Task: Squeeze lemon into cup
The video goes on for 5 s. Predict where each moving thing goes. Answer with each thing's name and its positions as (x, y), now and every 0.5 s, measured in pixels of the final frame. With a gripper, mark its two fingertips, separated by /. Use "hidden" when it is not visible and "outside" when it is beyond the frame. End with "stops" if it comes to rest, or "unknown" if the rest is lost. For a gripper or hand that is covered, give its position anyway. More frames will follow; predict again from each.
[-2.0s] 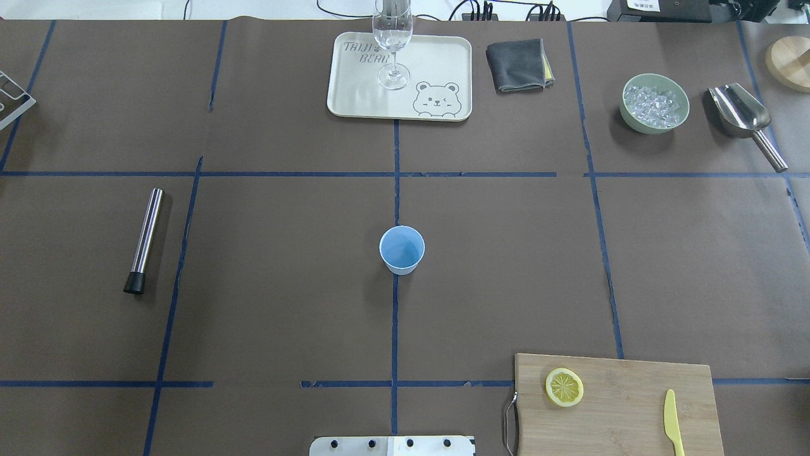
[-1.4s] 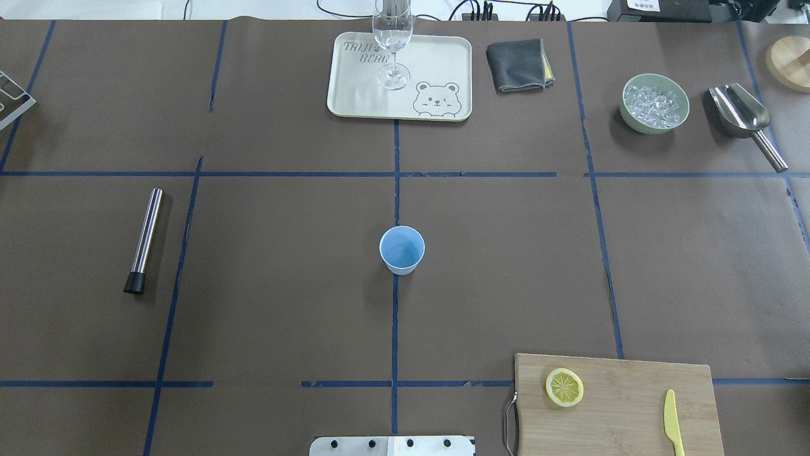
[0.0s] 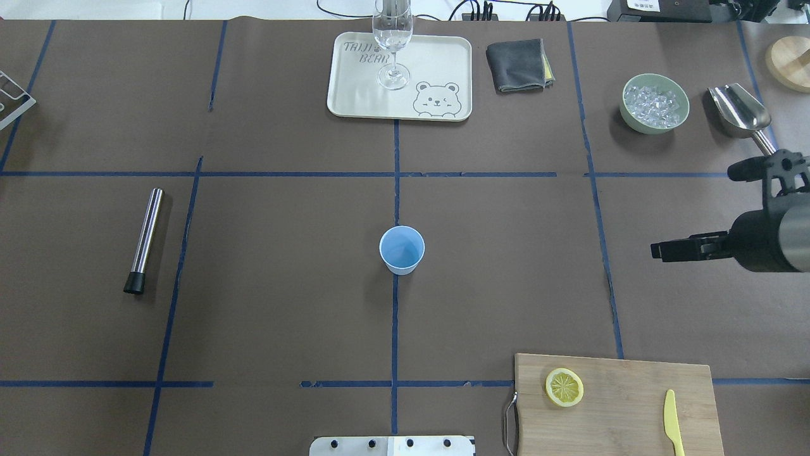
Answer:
robot's right gripper: (651, 248)/(698, 241) (587, 317)/(637, 311) (546, 359)/(597, 354) (537, 369)/(588, 363) (538, 376)/(588, 369) (538, 378)/(584, 372) (540, 379)/(582, 373) (540, 380)/(581, 376) (541, 381)/(579, 378) (544, 380)/(577, 377) (538, 377)/(572, 375)

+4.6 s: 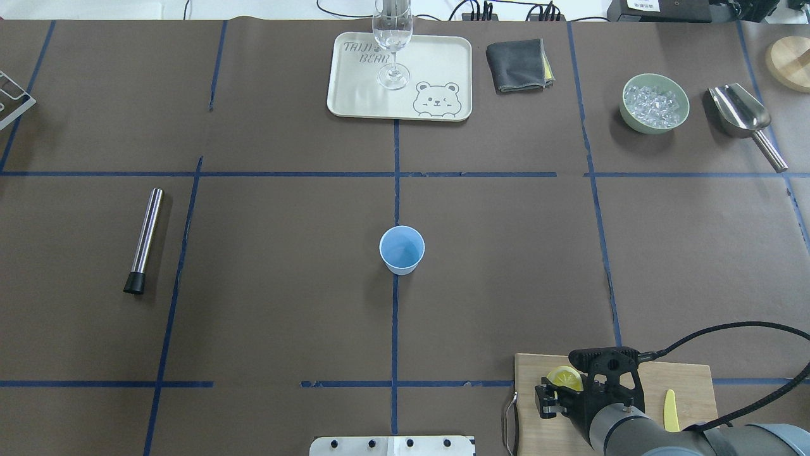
lemon slice: (564, 384) (558, 378) (547, 364) hidden hidden hidden hidden hidden hidden hidden hidden
robot's right gripper: (543, 379)/(576, 377) (536, 376)/(570, 374) (527, 364)/(562, 364) (475, 327)/(511, 328) (418, 265)/(455, 269) (395, 239)/(431, 243) (391, 239)/(426, 242) (392, 241)/(420, 244) (394, 243)/(414, 245) (389, 243)/(416, 245) (386, 243)/(417, 245)

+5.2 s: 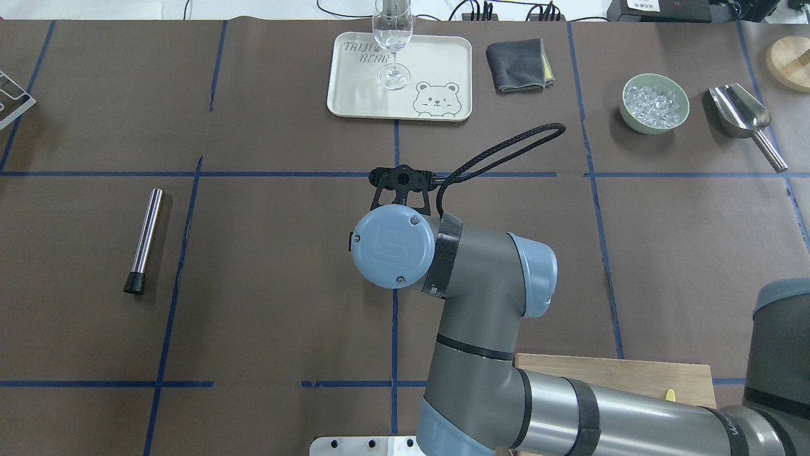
robot's left gripper: outside outside outside outside outside (35, 146)/(79, 157) (98, 175)/(130, 181) (124, 180)/(153, 186) (134, 195)/(163, 200) (138, 205)/(166, 210) (139, 209)/(169, 214)
robot's right gripper: (379, 242)/(423, 246) (379, 232)/(432, 233) (460, 168)/(514, 160) (617, 111)/(669, 97) (802, 155)/outside outside outside outside stops

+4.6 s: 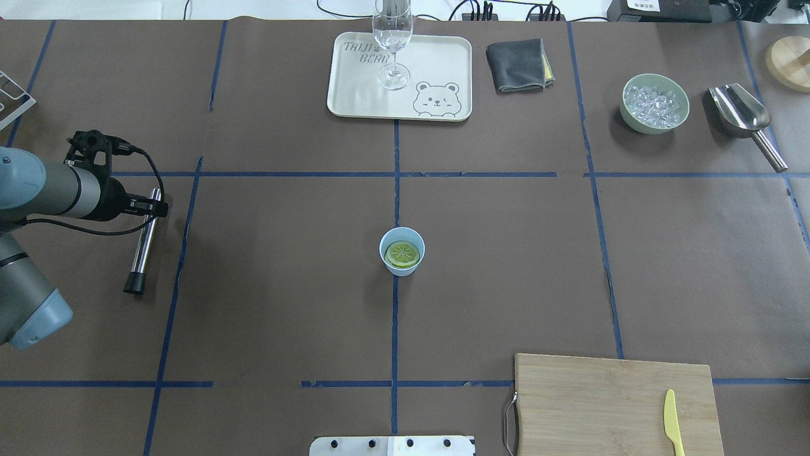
steel muddler with black tip: (144, 242) (143, 241) (142, 241) (151, 233) (193, 196) (236, 158) (309, 148) (366, 175) (395, 207) (407, 216) (409, 225)
robot's left gripper: (138, 206)/(167, 212) (140, 209)/(169, 215) (142, 212)/(170, 218) (154, 212)/(167, 214) (178, 176)/(191, 180) (242, 120)/(254, 128) (318, 109)/(327, 121) (377, 145)/(386, 161) (399, 183)/(409, 198) (413, 189)/(424, 202) (415, 196)/(426, 209)

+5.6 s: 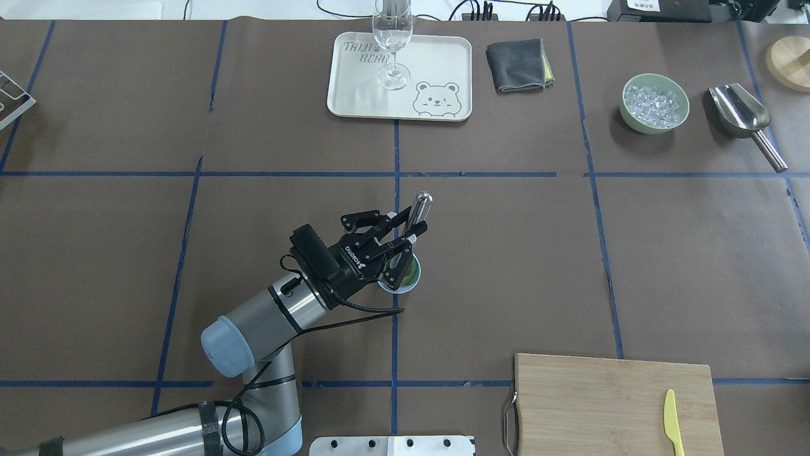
lemon slice: (399, 272) (400, 260) stops
steel muddler with black tip: (409, 238) (411, 205) (373, 179) (312, 174) (221, 172) (138, 175) (130, 194) (122, 212) (120, 222) (120, 229) (118, 230)
light blue cup: (399, 270) (400, 257) stops
robot's left gripper: (416, 211)/(427, 223) (420, 180)/(431, 193) (375, 142)/(388, 153) (322, 145)/(335, 154) (223, 137)/(236, 145) (133, 147)/(148, 154) (102, 173)/(118, 175) (112, 183)/(127, 183) (124, 195)/(139, 197) (119, 198)/(140, 201) (107, 188)/(153, 199)

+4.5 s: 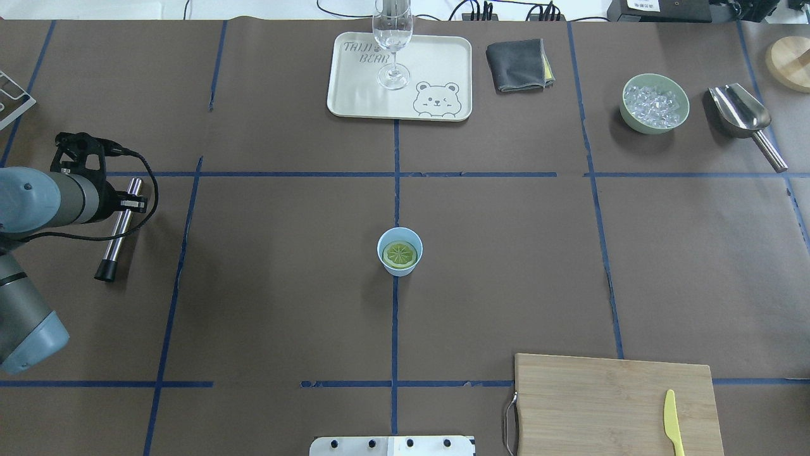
robot's left gripper: (120, 198)/(139, 201) (109, 190)/(154, 200) outside/(44, 147) outside outside outside outside outside outside stops

